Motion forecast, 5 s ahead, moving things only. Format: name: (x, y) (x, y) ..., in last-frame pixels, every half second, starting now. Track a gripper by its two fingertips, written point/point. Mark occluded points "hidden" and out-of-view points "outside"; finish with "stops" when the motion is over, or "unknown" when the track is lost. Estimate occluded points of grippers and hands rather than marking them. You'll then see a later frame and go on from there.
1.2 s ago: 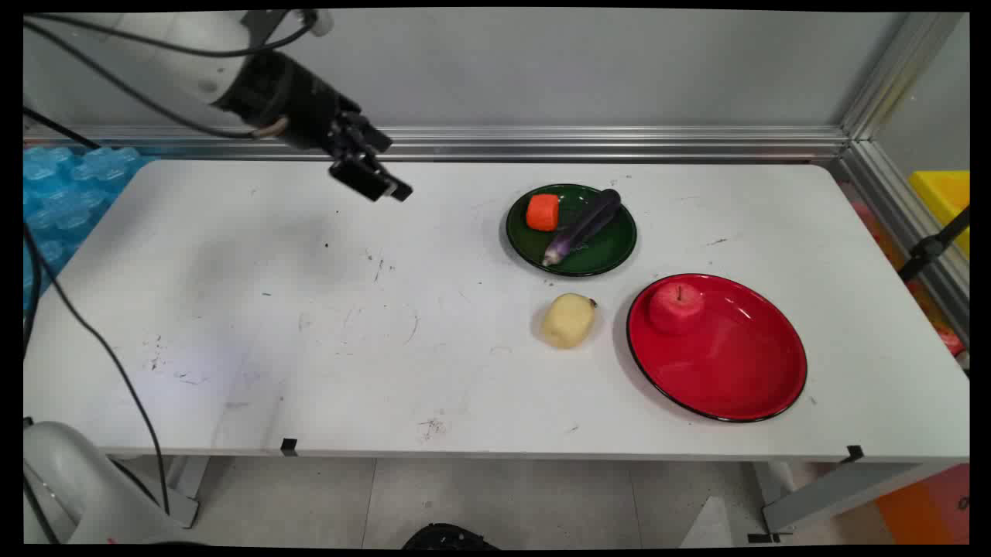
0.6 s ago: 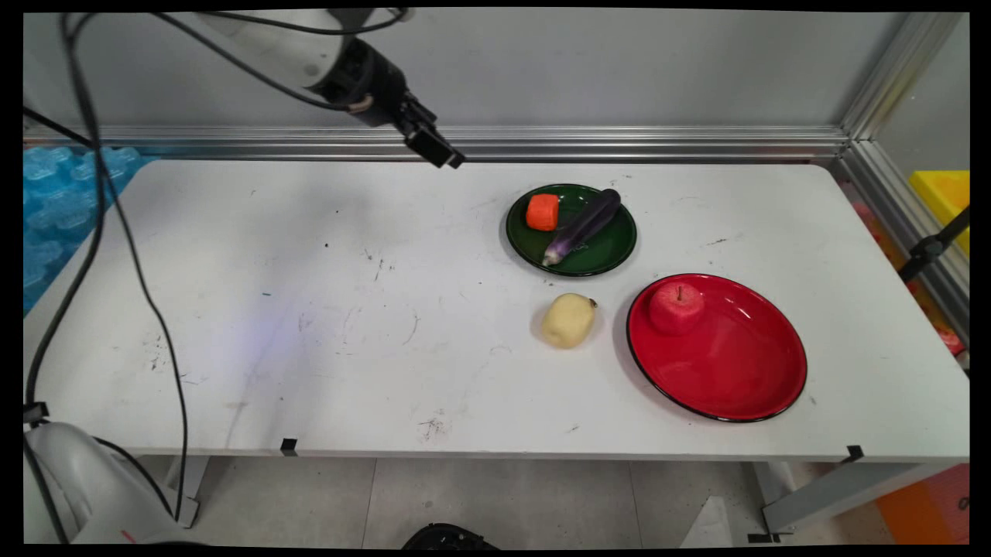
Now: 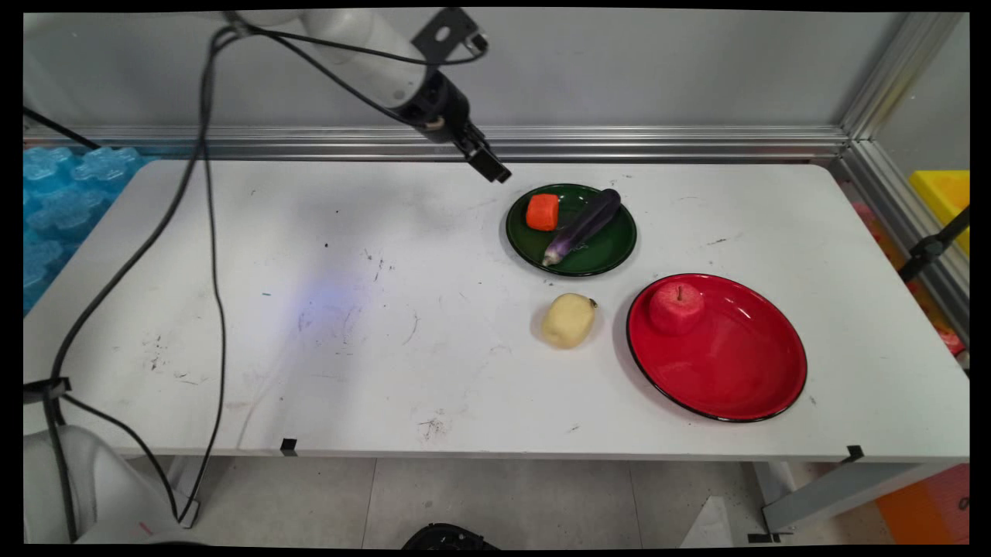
orange carrot piece: (542, 212) (542, 212) (542, 212) (542, 212) (542, 208) (534, 196) (518, 189) (502, 214) (490, 247) (492, 277) (495, 296)
black robot gripper: (506, 178)/(495, 164) (530, 205)/(523, 192) (536, 218)/(533, 196) (540, 228)/(541, 198) (538, 219)/(542, 197) (531, 210)/(534, 184) (515, 207)/(518, 177) (499, 233)/(502, 201) (486, 267)/(489, 235) (487, 296)/(491, 264) (491, 314)/(495, 282)

